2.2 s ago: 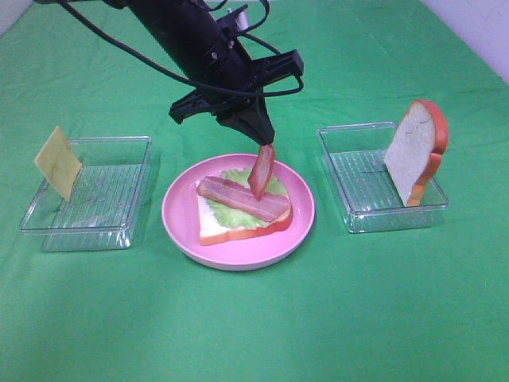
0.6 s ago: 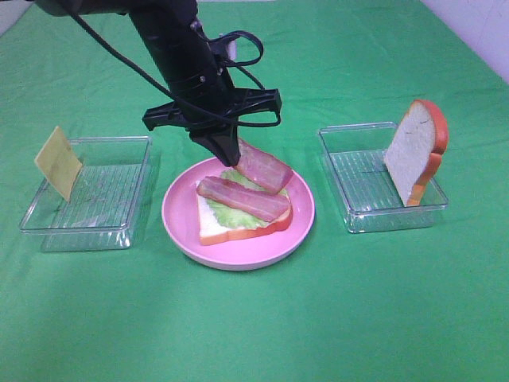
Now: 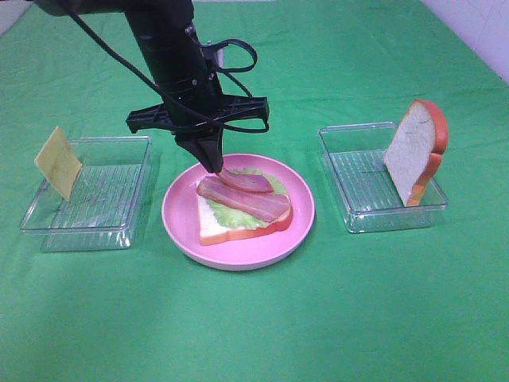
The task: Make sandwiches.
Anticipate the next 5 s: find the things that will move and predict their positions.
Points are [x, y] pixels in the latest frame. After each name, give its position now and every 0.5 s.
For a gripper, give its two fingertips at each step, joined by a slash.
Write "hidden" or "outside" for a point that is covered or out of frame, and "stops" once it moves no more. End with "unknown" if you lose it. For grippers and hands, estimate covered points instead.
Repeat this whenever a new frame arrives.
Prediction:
bacon strip: [243, 181] [235, 189] [224, 200] stops
left gripper: [212, 173]/[220, 172] [204, 174]/[224, 172] [184, 146]/[231, 146] [143, 102]/[205, 102] [68, 74]/[138, 74] [11, 109]/[61, 109] [0, 149]/[54, 148] [20, 155]/[71, 153] [29, 158]/[74, 157] [38, 155]/[66, 155] [47, 153]/[62, 154]

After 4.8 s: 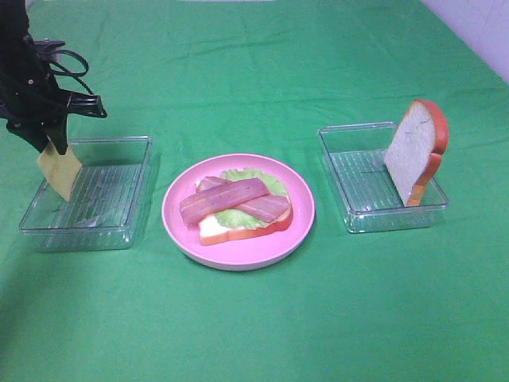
yellow cheese slice: [60, 164] [65, 165] [110, 134] [160, 102] [243, 110] [286, 152] [263, 173] [248, 187] [244, 190] stops
left gripper: [43, 153]/[62, 154] [54, 154]/[63, 154] [99, 125]/[106, 122] [150, 94]/[155, 87] [235, 102]/[240, 95] [279, 144]/[284, 137] [250, 165]/[255, 160] [227, 177]/[242, 174] [209, 177]/[248, 179] [161, 133]/[207, 147] [98, 72]/[154, 89]

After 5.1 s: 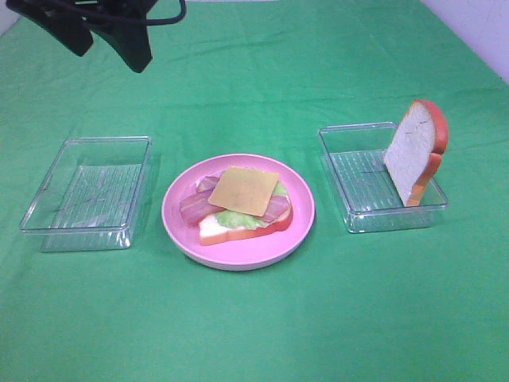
white bread slice: [416, 152] [416, 152] [416, 152] [416, 152] [416, 152] [416, 152] [416, 152] [416, 152] [414, 153] [414, 153] [409, 124]
right gripper: outside outside outside outside [488, 162]/[507, 159] [409, 107]/[490, 91] [407, 83]/[476, 85] [393, 122]/[453, 127] [398, 133]/[441, 131] [413, 133]/[438, 127] [416, 101]/[438, 96]

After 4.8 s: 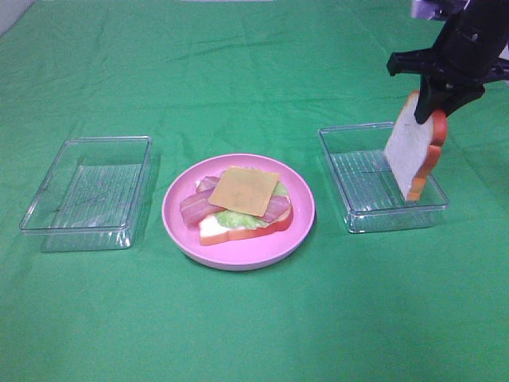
white bread slice: [416, 145] [393, 99] [303, 121] [243, 150] [225, 174] [225, 184] [231, 190] [236, 196] stops
right gripper: [420, 123]/[442, 117] [405, 74]/[428, 71] [326, 97]/[345, 107] [270, 129]/[288, 145] [250, 153]/[269, 169] [247, 162]/[267, 178] [248, 164]/[276, 186] [255, 161]/[295, 185] [279, 146]/[327, 159] [365, 134]/[426, 124] outside

